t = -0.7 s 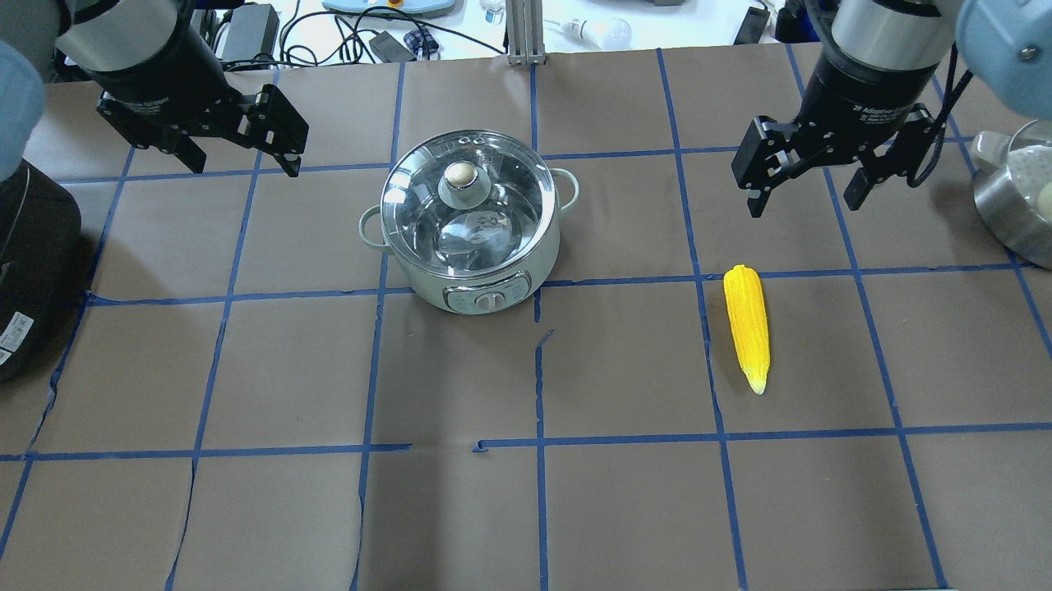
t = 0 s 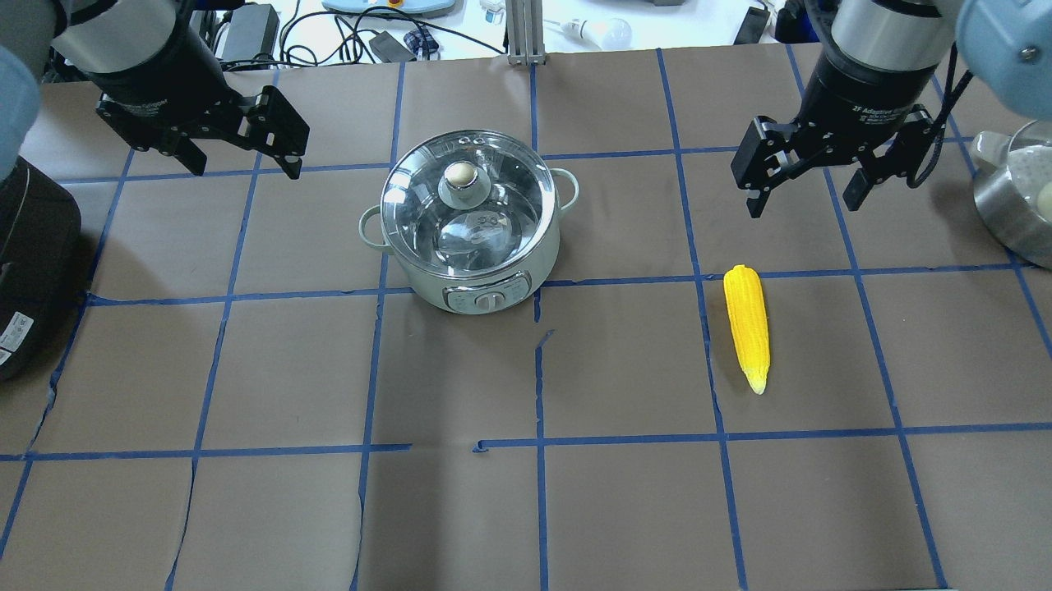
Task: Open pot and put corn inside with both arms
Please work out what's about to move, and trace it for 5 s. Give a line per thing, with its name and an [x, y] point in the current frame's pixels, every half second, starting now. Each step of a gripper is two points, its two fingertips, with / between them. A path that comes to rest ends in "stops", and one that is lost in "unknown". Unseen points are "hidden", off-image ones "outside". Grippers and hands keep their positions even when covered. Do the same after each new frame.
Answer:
glass pot lid: [467, 202] [467, 202] [467, 202] [467, 202] [467, 202] [467, 202] [467, 202] [467, 202] [467, 202] [447, 186] [368, 207]
robot's left gripper: [209, 169]/[296, 172] [205, 175]/[293, 177] [202, 180]/[290, 181] [229, 138]/[316, 134] [353, 131]/[429, 125] [419, 158]/[487, 152] [429, 173]/[494, 167] [434, 181]/[494, 176] [449, 185]/[482, 183] [432, 163]/[468, 160] [300, 152]/[336, 149]
robot's right gripper: [756, 212]/[845, 206] [754, 212]/[843, 207] [753, 212]/[842, 207] [753, 213]/[842, 207] [753, 214]/[842, 208] [753, 214]/[842, 208] [749, 209]/[835, 201] [730, 233]/[806, 224] [716, 294]/[783, 286] [717, 318]/[781, 314] [716, 318]/[776, 315]

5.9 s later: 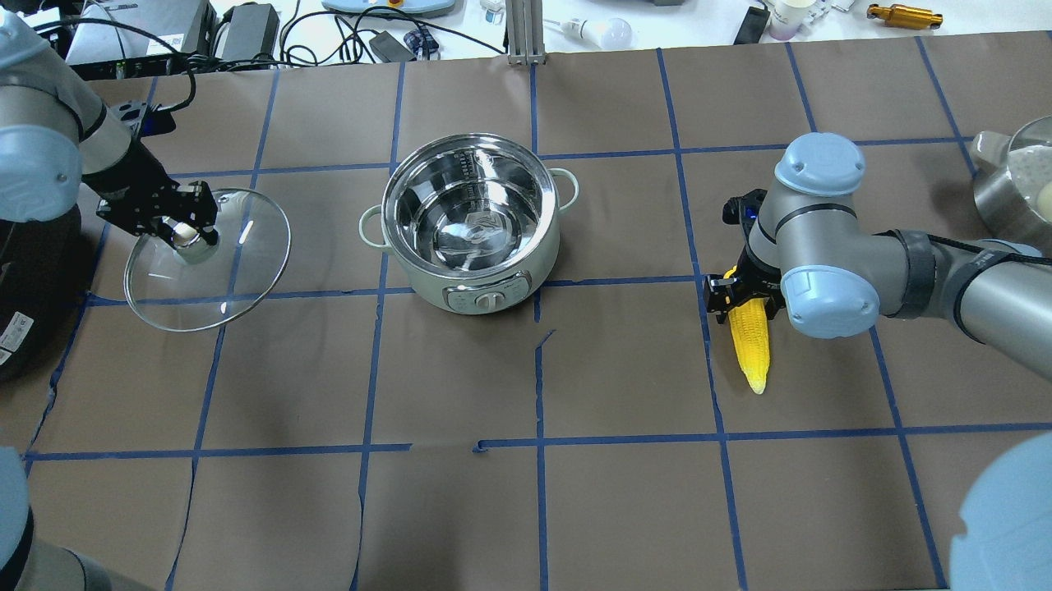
glass pot lid: [207, 259] [207, 285] [212, 306] [214, 308] [214, 311] stops
yellow corn cob: [748, 327] [747, 298] [675, 231] [553, 182] [487, 195] [474, 210] [473, 216] stops
robot's left gripper: [181, 260]/[212, 255] [185, 282]/[216, 277] [193, 294]/[224, 290] [193, 295]/[224, 291] [194, 297]/[224, 293] [186, 296]/[231, 291] [180, 274]/[239, 269] [177, 235]/[245, 229] [182, 198]/[265, 189] [240, 200]/[330, 200] [241, 206]/[333, 208]
robot's right gripper: [725, 317]/[765, 314] [730, 283]/[758, 281] [663, 201]/[694, 200] [546, 159]/[572, 160] [484, 175]/[508, 177] [470, 189]/[493, 190] [460, 212]/[487, 213] [439, 198]/[500, 200] [491, 161]/[560, 159] [656, 141]/[733, 144] [747, 155]/[833, 157]

